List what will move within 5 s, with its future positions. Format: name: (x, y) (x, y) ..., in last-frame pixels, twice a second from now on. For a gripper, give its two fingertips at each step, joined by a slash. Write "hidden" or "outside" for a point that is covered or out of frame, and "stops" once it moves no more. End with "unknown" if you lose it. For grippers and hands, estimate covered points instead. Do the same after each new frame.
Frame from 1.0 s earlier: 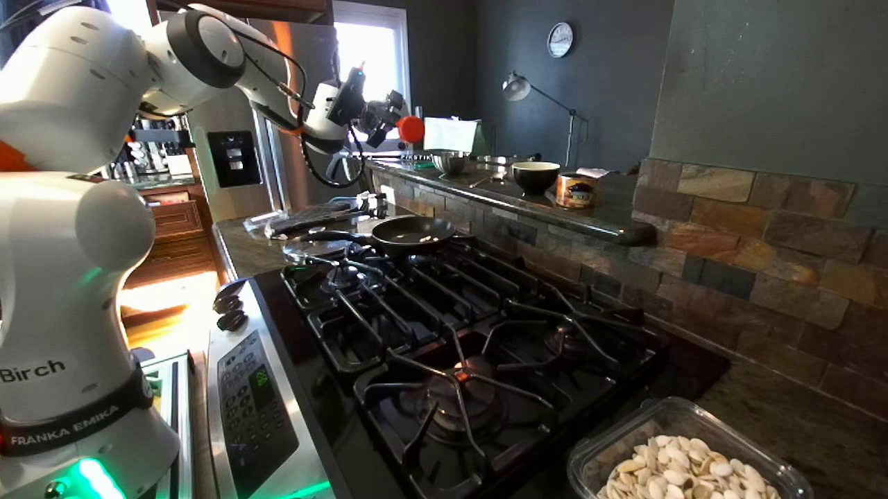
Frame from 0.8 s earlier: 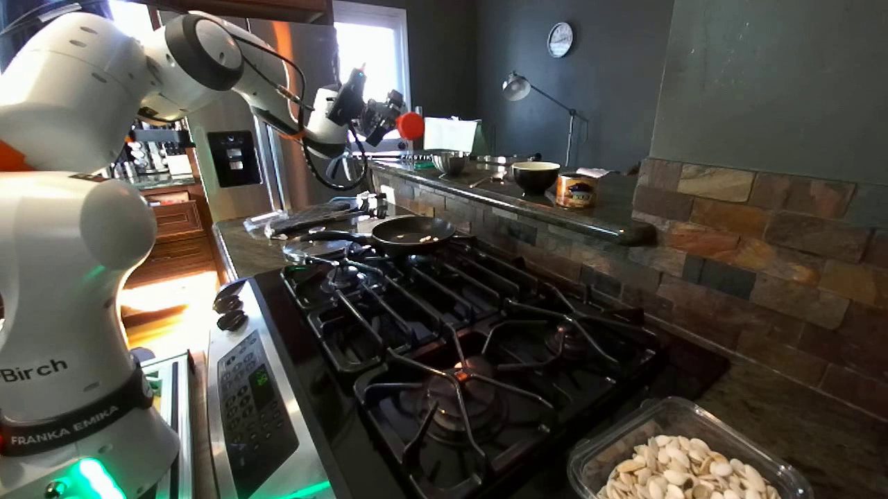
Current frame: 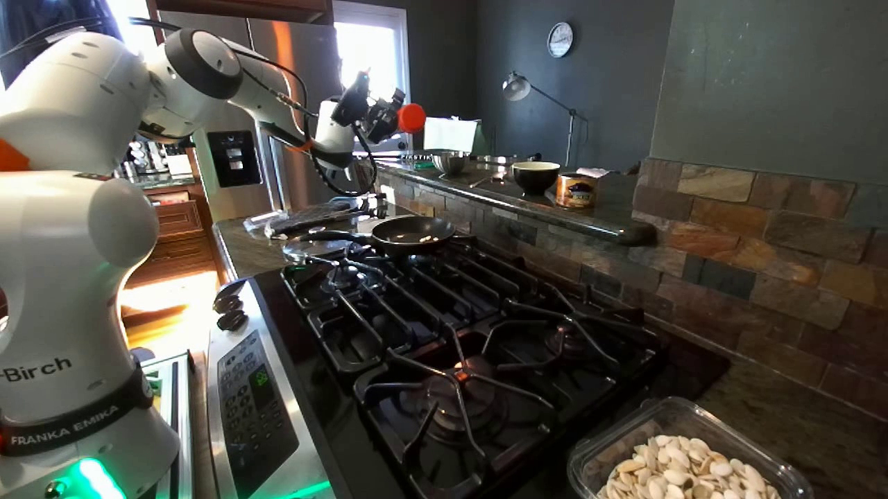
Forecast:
spice jar with red lid: (407, 119) (407, 114) (407, 107) (407, 101) (407, 100) (412, 108) (419, 120) (427, 131) (454, 136) (468, 140) (471, 145)
gripper: (397, 101)/(394, 108) (397, 98)/(393, 104) (395, 90)/(392, 96) (395, 83)/(392, 88) (395, 82)/(391, 88) (395, 92)/(392, 98) (392, 106)/(389, 113) (418, 122)/(415, 128) (455, 133)/(452, 138) (470, 142)/(466, 145) (470, 147)/(466, 150)

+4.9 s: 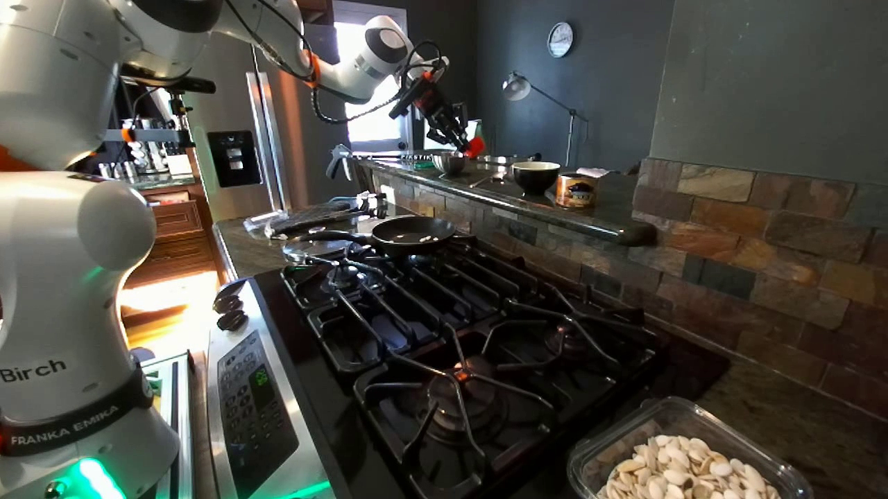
spice jar with red lid: (470, 144) (474, 146) (487, 147) (491, 155) (495, 162) (498, 166) (503, 171) (505, 176) stops
gripper: (470, 147)/(466, 150) (474, 146)/(470, 149) (487, 150)/(483, 152) (492, 160)/(488, 161) (493, 166)/(489, 167) (498, 170)/(494, 170) (504, 173)/(500, 174) (506, 177)/(500, 178) (512, 170)/(491, 173) (499, 161)/(473, 164) (472, 153)/(448, 155)

